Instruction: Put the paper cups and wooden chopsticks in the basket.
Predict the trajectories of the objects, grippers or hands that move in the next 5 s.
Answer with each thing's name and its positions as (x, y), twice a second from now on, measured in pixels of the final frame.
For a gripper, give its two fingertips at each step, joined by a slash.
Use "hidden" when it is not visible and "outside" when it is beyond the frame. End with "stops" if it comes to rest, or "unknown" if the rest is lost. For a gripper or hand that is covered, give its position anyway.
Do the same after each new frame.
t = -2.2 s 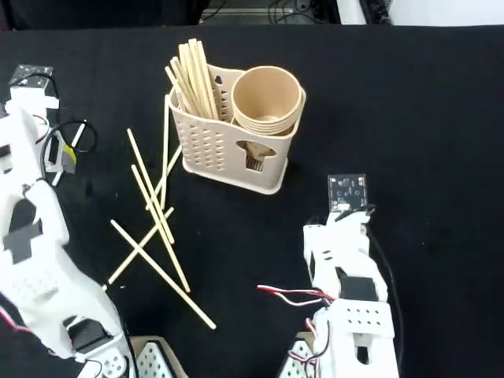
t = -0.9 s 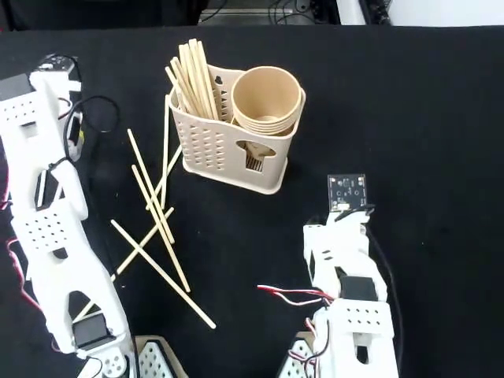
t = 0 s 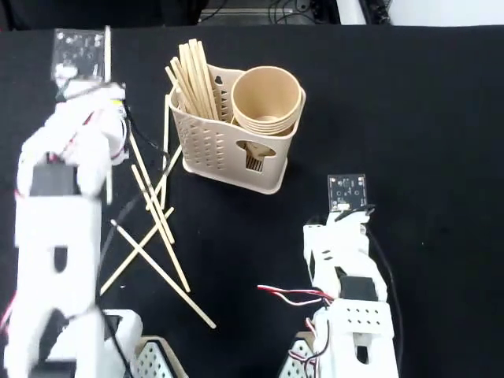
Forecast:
wooden chopstick 1: (109, 115) (138, 41) (163, 51) (178, 47) (174, 48) (189, 72) (221, 98) stops
left gripper: (105, 102)/(114, 102) (117, 14)/(128, 12) (152, 32)/(162, 31) (165, 16)/(174, 15) (161, 20)/(170, 19) (160, 56)/(176, 53) (135, 97)/(163, 94) (65, 145)/(92, 145) (28, 177)/(51, 178) (33, 179)/(48, 180) (47, 160)/(56, 161)

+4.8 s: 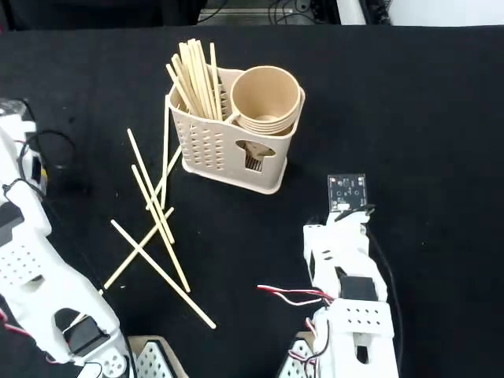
wooden chopstick 2: hidden hidden hidden (150, 47) (175, 85) (190, 107) stops
wooden chopstick 3: (163, 274) (163, 274) (163, 274) (163, 274) (163, 274) (163, 274) (163, 274) (163, 274) (154, 281) (109, 187) (78, 90)
left gripper: (33, 178)/(42, 180) (69, 133)/(78, 132) (104, 87)/(114, 85) (140, 42)/(150, 37) (97, 114)/(120, 103) (81, 183)/(111, 166) (100, 232)/(126, 210) (108, 246)/(127, 227) (111, 238)/(120, 229) (56, 127)/(59, 120) (16, 16)/(17, 10)

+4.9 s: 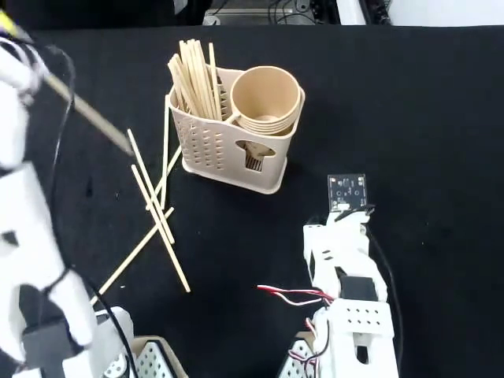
wooden chopstick 3: (66, 92) (127, 80) (187, 67) (203, 126) (205, 131) stops
wooden chopstick 4: (124, 265) (124, 265) (124, 265) (124, 265) (124, 265) (124, 265) (124, 265) hidden (64, 159) (97, 91) (142, 67)
left gripper: (0, 17)/(0, 11) (81, 11)/(86, 7) (163, 5)/(172, 4) (123, 64)/(161, 57) (114, 178)/(143, 174) (137, 222)/(158, 224) (140, 227)/(156, 233) (120, 226)/(131, 231) (74, 161)/(83, 160) (69, 48)/(81, 45) (91, 25)/(111, 20)

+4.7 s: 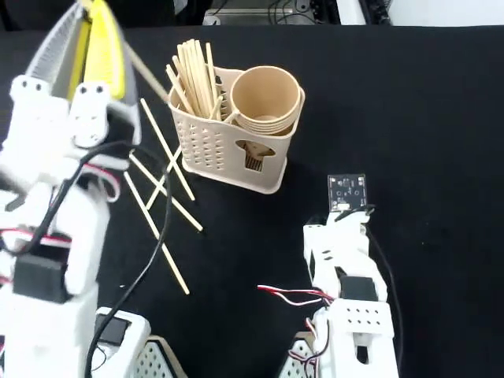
wooden chopstick 4: (120, 46) (157, 82) (195, 118) (209, 132) stops
wooden chopstick 5: (156, 233) (156, 233) (156, 233) (156, 233) (156, 233) (156, 233) (151, 229) (114, 182) (57, 50) (146, 53) (181, 85)
left gripper: (83, 2)/(97, 0) (96, 41)/(121, 33) (108, 81)/(145, 66) (108, 140)/(143, 113) (108, 199)/(132, 167) (117, 199)/(135, 177) (121, 194)/(132, 182) (84, 138)/(91, 133) (19, 2)/(20, 0) (111, 6)/(120, 3) (113, 41)/(132, 32)

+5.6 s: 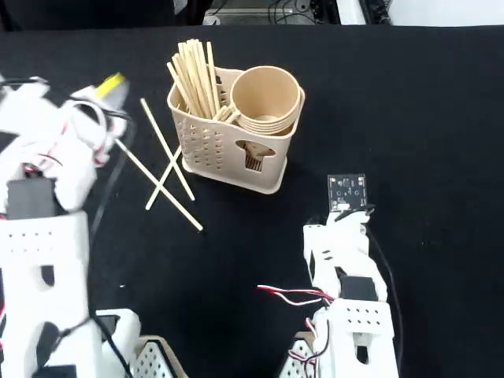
wooden chopstick 6: (159, 184) (159, 184) (159, 185) (145, 190) (119, 192) (117, 156) (154, 94) (160, 58) (202, 117) (213, 134) (213, 134)
left gripper: (88, 93)/(121, 75) (101, 171)/(122, 143) (117, 162)/(129, 148) (113, 158)/(122, 152) (97, 139)/(105, 134) (98, 97)/(108, 94) (133, 43)/(143, 40) (134, 10)/(144, 8) (155, 59)/(180, 52) (91, 94)/(118, 78) (128, 134)/(148, 111)

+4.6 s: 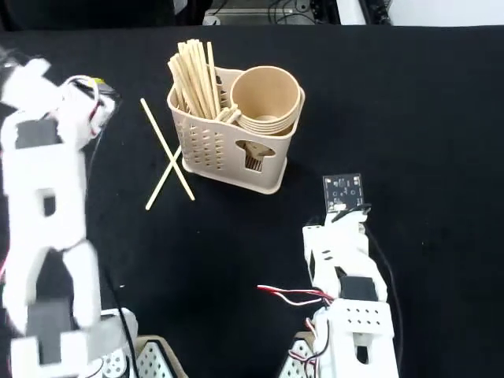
wooden chopstick 3: (206, 133) (206, 133) (206, 133) (207, 134) (208, 136) (211, 141) stops
wooden chopstick 4: (209, 132) (209, 132) (209, 132) (210, 133) (212, 136) (215, 140) stops
wooden chopstick 5: (207, 132) (207, 132) (207, 132) (208, 133) (210, 136) (213, 140) stops
wooden chopstick 7: (168, 150) (167, 150) (162, 154) (155, 157) (148, 160) (138, 163) (110, 119) (114, 87) (163, 62) (177, 39) (174, 39)
left gripper: (74, 99)/(101, 81) (129, 134)/(148, 114) (138, 137)/(149, 127) (140, 138)/(148, 132) (135, 135)/(143, 132) (123, 131)/(131, 128) (95, 100)/(106, 95) (102, 77)/(113, 73) (155, 46)/(165, 45) (163, 3)/(172, 3) (158, 5)/(167, 4)

